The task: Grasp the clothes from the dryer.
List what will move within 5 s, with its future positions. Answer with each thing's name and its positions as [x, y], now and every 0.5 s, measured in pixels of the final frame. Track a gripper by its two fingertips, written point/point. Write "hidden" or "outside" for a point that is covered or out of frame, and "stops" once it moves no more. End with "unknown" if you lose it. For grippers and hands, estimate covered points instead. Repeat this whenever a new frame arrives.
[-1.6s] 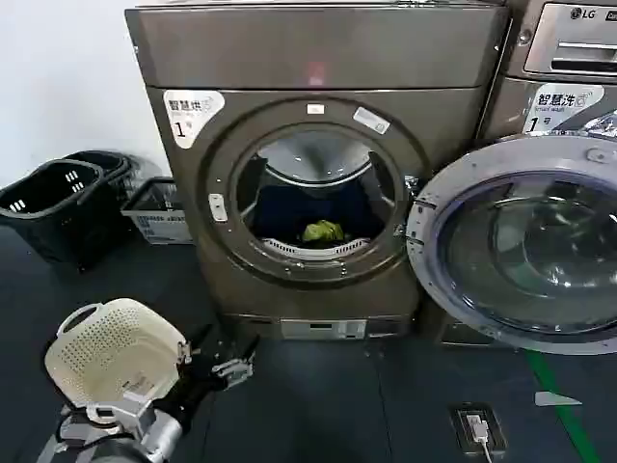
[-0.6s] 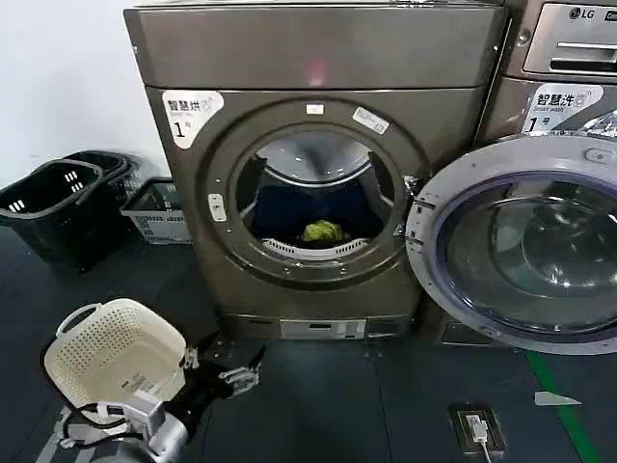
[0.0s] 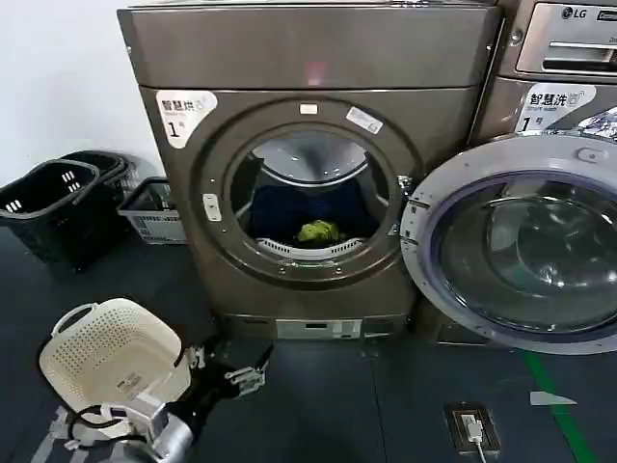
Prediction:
yellow-green garment: [318, 232] [309, 232] [301, 232] [290, 232] [282, 232] [281, 232] [280, 233] [279, 235] [279, 238] [280, 243] [280, 248]
robot's left gripper: [234, 331]/[269, 343] [236, 329]/[271, 341] [234, 333]/[269, 344] [229, 337]/[265, 347] [228, 339]/[264, 349] [226, 339]/[262, 350] [222, 338]/[259, 349] [221, 337]/[258, 348] [221, 334]/[258, 345] [218, 331]/[255, 342] [215, 325]/[252, 336]

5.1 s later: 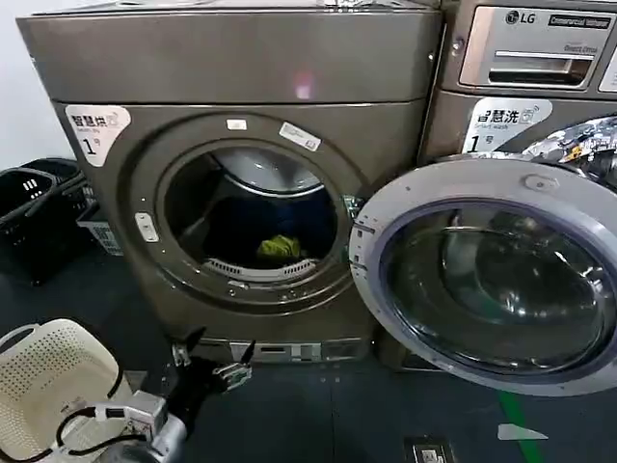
yellow-green garment: [280, 249] [277, 257] [275, 265] [274, 275] [273, 284] [273, 293] [272, 301] [271, 309] [270, 317] stops
robot's left gripper: [214, 324]/[252, 335] [219, 323]/[255, 335] [222, 324]/[258, 336] [225, 325]/[261, 337] [225, 325]/[260, 336] [225, 325]/[261, 336] [223, 321]/[259, 333] [207, 296]/[242, 317] [237, 271]/[256, 300] [269, 267]/[275, 300] [277, 280]/[279, 313]

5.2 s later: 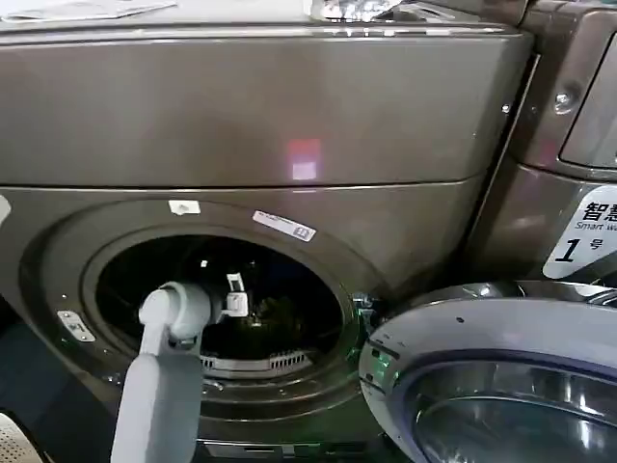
yellow-green garment: [270, 317] [270, 317] [270, 317] [270, 317] [272, 317] [272, 317] [274, 317] [283, 303] [275, 286] [252, 273] [244, 286]
robot's left gripper: [276, 285]/[275, 318] [281, 300]/[279, 332] [280, 312]/[278, 344] [277, 317]/[275, 347] [275, 335]/[275, 335] [272, 336]/[272, 336] [273, 335]/[273, 335] [287, 308]/[287, 308] [281, 264]/[281, 264] [255, 252]/[255, 252] [244, 274]/[244, 274]

